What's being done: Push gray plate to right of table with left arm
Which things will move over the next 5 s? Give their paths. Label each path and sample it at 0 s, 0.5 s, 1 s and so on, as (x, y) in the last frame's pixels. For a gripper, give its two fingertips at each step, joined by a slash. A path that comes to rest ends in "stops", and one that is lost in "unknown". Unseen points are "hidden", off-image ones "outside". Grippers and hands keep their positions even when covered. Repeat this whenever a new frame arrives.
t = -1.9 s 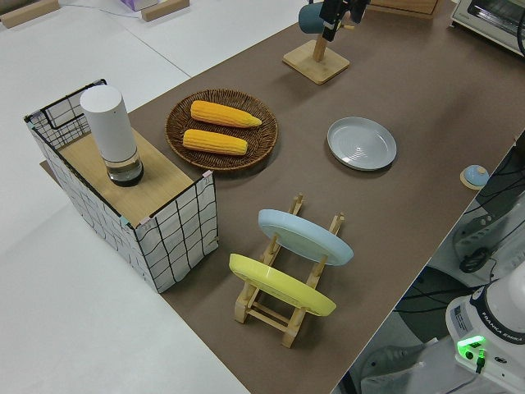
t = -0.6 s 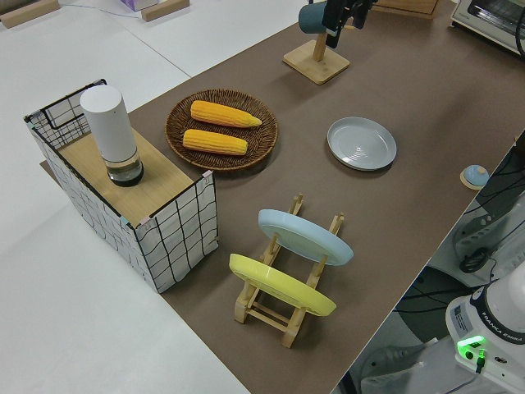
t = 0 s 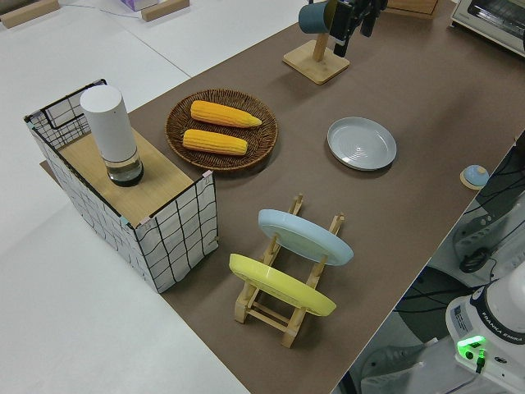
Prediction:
gray plate: (362, 144) (362, 144) (362, 144) (362, 144) (362, 144) (363, 143) (364, 143) (372, 137) (386, 123) (401, 110) (417, 96)
robot gripper: (339, 55)/(366, 35) (342, 107)/(364, 89) (345, 153)/(362, 138) (346, 160)/(359, 148) (348, 168)/(357, 159) (349, 168)/(354, 163) (350, 167)/(353, 164) (357, 159)/(361, 157) (373, 145)/(375, 142) (390, 130)/(393, 128) (408, 116)/(411, 114)

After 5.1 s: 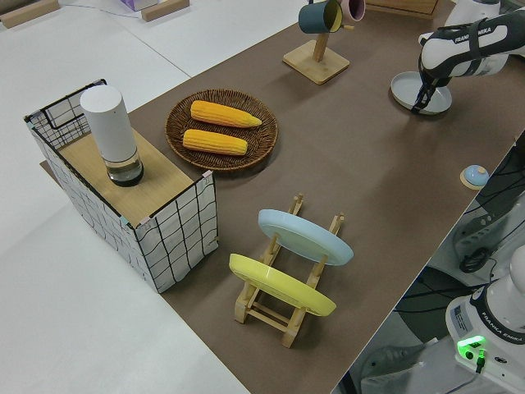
gray plate: (421, 93) (435, 87) (447, 83) (450, 82) (453, 82) stops
robot gripper: (413, 112)/(416, 110) (428, 107)/(430, 104) (441, 102)/(443, 99) (443, 102)/(445, 99) (444, 102)/(447, 99) (442, 100)/(447, 94) (433, 92)/(443, 82) (424, 84)/(438, 69) (407, 75)/(425, 57) (381, 65)/(403, 46) (356, 56)/(382, 36)

